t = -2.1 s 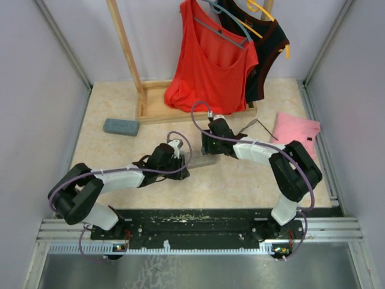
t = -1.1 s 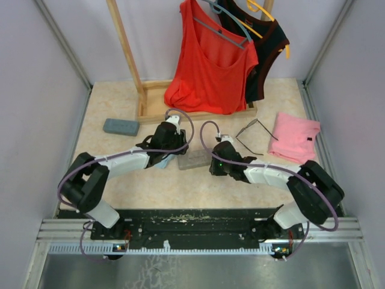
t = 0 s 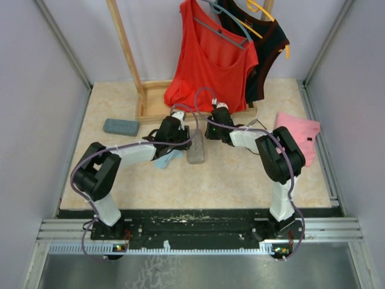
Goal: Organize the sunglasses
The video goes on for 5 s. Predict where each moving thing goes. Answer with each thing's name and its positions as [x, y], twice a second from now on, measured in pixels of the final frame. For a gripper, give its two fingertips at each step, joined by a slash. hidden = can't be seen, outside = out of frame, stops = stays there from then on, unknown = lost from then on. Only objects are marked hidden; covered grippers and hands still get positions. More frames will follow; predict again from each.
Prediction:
grey glasses case: [195, 146] [195, 146] [195, 146] [195, 146] [195, 146] [195, 146] [195, 146] [195, 146] [195, 145] [195, 141] [194, 134]
blue glasses case with green lining: [121, 127] [121, 127] [121, 127] [121, 127] [121, 128] [120, 135] [141, 153] [173, 175] [189, 182] [195, 175] [194, 167]
robot's left gripper: [183, 141]/[190, 142] [147, 124]/[160, 119] [120, 131]/[131, 116] [115, 137]/[121, 121] [116, 136]/[122, 121] [115, 137]/[120, 125] [115, 145]/[122, 132] [171, 167]/[186, 166] [187, 179]/[202, 181] [188, 170]/[202, 170] [188, 164]/[202, 164]
robot's right gripper: [206, 134]/[208, 134] [219, 139]/[227, 139] [221, 147]/[229, 147] [220, 151]/[229, 152] [220, 152]/[228, 153] [220, 151]/[229, 152] [224, 152]/[233, 153] [229, 156]/[238, 156] [230, 158]/[239, 159] stops

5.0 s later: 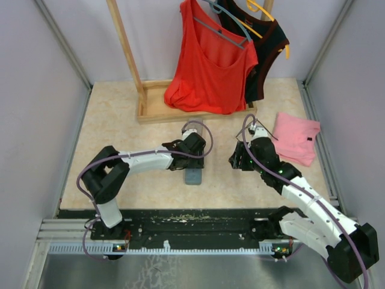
blue glasses case with green lining: [194, 167] [197, 174] [198, 174] [198, 174] [198, 174] [198, 174] [198, 174] [198, 174] [200, 160] [190, 156] [185, 163]
robot's left gripper: [188, 164]/[202, 164] [190, 171]/[206, 170] [182, 162]/[201, 161] [143, 161]/[162, 154] [133, 164]/[151, 156] [132, 165]/[151, 157] [132, 165]/[151, 157] [132, 165]/[151, 157] [147, 153]/[163, 152] [162, 142]/[171, 157] [167, 147]/[167, 176]
robot's right gripper: [230, 159]/[240, 159] [231, 161]/[243, 162] [231, 164]/[245, 165] [195, 168]/[213, 166] [187, 171]/[205, 168] [188, 172]/[206, 169] [189, 173]/[206, 170] [191, 173]/[205, 170] [194, 160]/[207, 156] [189, 161]/[195, 147] [188, 174]/[187, 153]

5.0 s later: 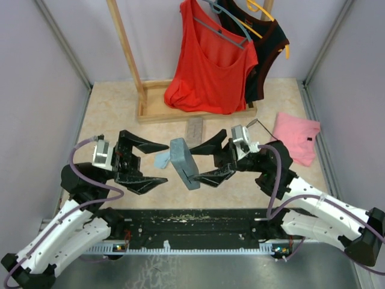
blue glasses case with green lining: [185, 164] [181, 161] [178, 158] [176, 153] [178, 145] [180, 138] [188, 136] [203, 143] [217, 158] [220, 163] [218, 167]
robot's left gripper: [168, 147]/[167, 177] [173, 145]/[170, 174] [174, 142]/[172, 168] [176, 143]/[175, 161] [175, 133]/[179, 147] [171, 129]/[180, 136] [169, 128]/[181, 140] [155, 133]/[171, 140] [134, 137]/[153, 140] [131, 140]/[150, 142] [132, 141]/[151, 143]
robot's right gripper: [188, 175]/[186, 153] [182, 174]/[179, 152] [179, 168]/[178, 147] [178, 164]/[178, 144] [180, 150]/[187, 134] [183, 139]/[196, 129] [188, 134]/[202, 126] [205, 145]/[219, 138] [215, 163]/[225, 152] [219, 163]/[225, 154] [218, 169]/[222, 159]

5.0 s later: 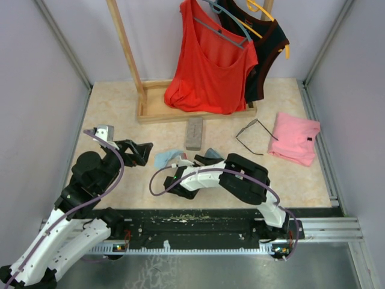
blue glasses case with green lining: [218, 167] [219, 169] [220, 170] [220, 170] [220, 170] [220, 170] [217, 172] [209, 174] [193, 173] stops
robot's left gripper: [132, 141]/[151, 143] [133, 141]/[152, 144] [133, 142]/[152, 144] [128, 143]/[148, 144] [137, 148]/[156, 149] [145, 155]/[163, 156] [144, 155]/[163, 156] [145, 156]/[163, 157] [145, 157]/[163, 157] [147, 164]/[165, 163] [163, 184]/[178, 185]
robot's right gripper: [218, 169]/[222, 159] [216, 172]/[219, 162] [212, 178]/[217, 164] [193, 177]/[206, 163] [225, 151]/[243, 148] [234, 164]/[249, 164] [233, 168]/[248, 168] [222, 183]/[237, 182] [196, 184]/[211, 183] [191, 186]/[205, 185] [210, 173]/[219, 173]

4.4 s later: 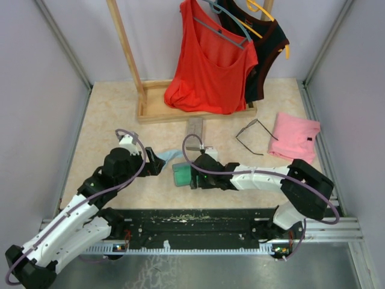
blue glasses case with green lining: [192, 173] [193, 172] [193, 172] [193, 172] [197, 168] [200, 161] stops
robot's left gripper: [147, 162]/[164, 161] [162, 183]/[178, 185] [167, 182]/[181, 183] [165, 179]/[178, 178] [159, 176]/[174, 175] [154, 176]/[171, 175] [153, 175]/[170, 174] [148, 168]/[164, 164] [155, 163]/[168, 161] [150, 162]/[162, 159] [154, 158]/[162, 156]
robot's right gripper: [191, 185]/[206, 184] [206, 177]/[216, 176] [213, 173]/[219, 172] [209, 172]/[213, 171] [216, 170]/[216, 170] [219, 162]/[219, 162] [215, 160]/[220, 160] [220, 158]/[229, 159] [223, 165]/[232, 166] stops

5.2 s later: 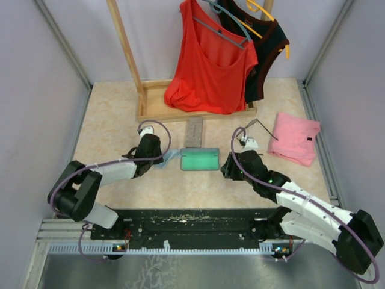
light blue cleaning cloth: [167, 158] [163, 161] [159, 163] [169, 172] [199, 192] [193, 191] [180, 184] stops
robot's left gripper: [155, 156]/[161, 155] [156, 159]/[156, 159] [150, 159]/[150, 159] [170, 165]/[170, 165] [201, 183]/[201, 183] [180, 177]/[180, 177] [166, 176]/[166, 176] [161, 180]/[161, 180] stops
robot's right gripper: [222, 168]/[231, 168] [223, 168]/[232, 168] [223, 167]/[231, 167] [223, 163]/[231, 163] [228, 162]/[237, 163] [226, 166]/[235, 166] [213, 170]/[221, 170] [197, 175]/[204, 175] [188, 179]/[195, 179] [186, 182]/[192, 182] [186, 182]/[192, 183]

